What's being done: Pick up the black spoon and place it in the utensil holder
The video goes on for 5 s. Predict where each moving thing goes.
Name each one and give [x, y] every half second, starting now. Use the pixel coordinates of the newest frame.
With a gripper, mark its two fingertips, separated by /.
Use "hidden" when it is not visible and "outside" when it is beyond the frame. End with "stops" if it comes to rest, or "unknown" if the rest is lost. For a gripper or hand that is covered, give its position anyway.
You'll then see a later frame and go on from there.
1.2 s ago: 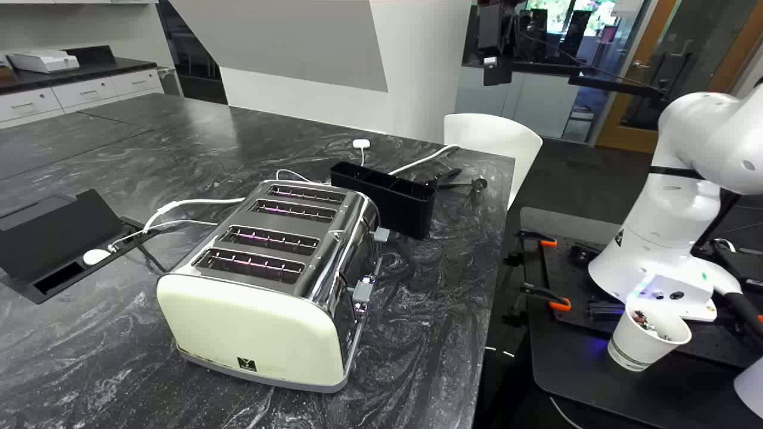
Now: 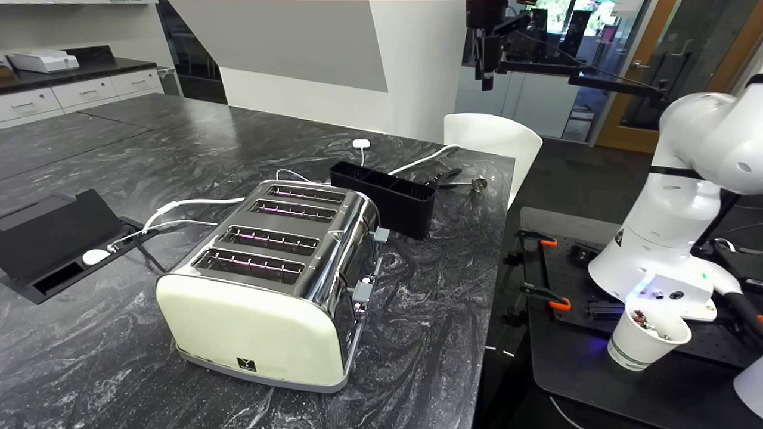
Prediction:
black spoon: [440, 178] [440, 178] [440, 178] [440, 178] [440, 178] [440, 178] [440, 178] [439, 177] [441, 165] [441, 135] [427, 111]
gripper: [478, 80]/[485, 90] [459, 102]/[469, 110] [455, 108]/[471, 115] [442, 132]/[465, 141] [432, 154]/[453, 163] [434, 165]/[455, 175] [437, 171]/[454, 179] [441, 178]/[446, 181] [442, 168]/[448, 170] [447, 135]/[454, 137] [428, 117]/[437, 118]

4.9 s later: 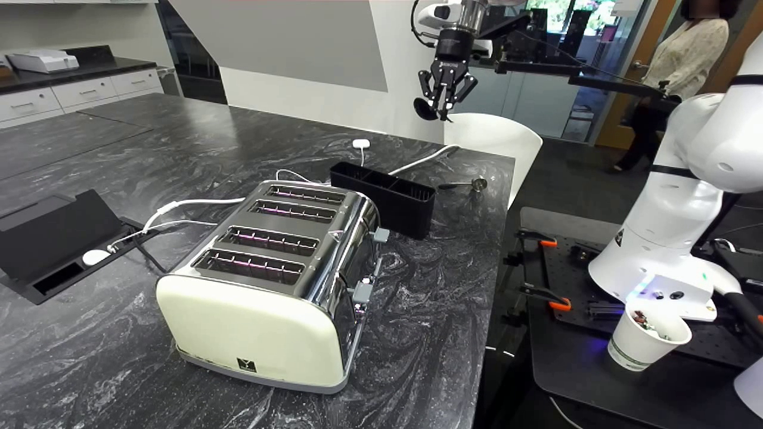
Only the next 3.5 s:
black spoon: [430, 112] [418, 110] [412, 112] [406, 114] [396, 117] [388, 137] [380, 161] [376, 174]
gripper: [433, 119]/[442, 120] [414, 120]/[424, 122] [408, 119]/[418, 121] [402, 125]/[413, 125] [390, 120]/[400, 123] [384, 140]/[394, 142] [374, 163]/[383, 165] [363, 167]/[384, 173]

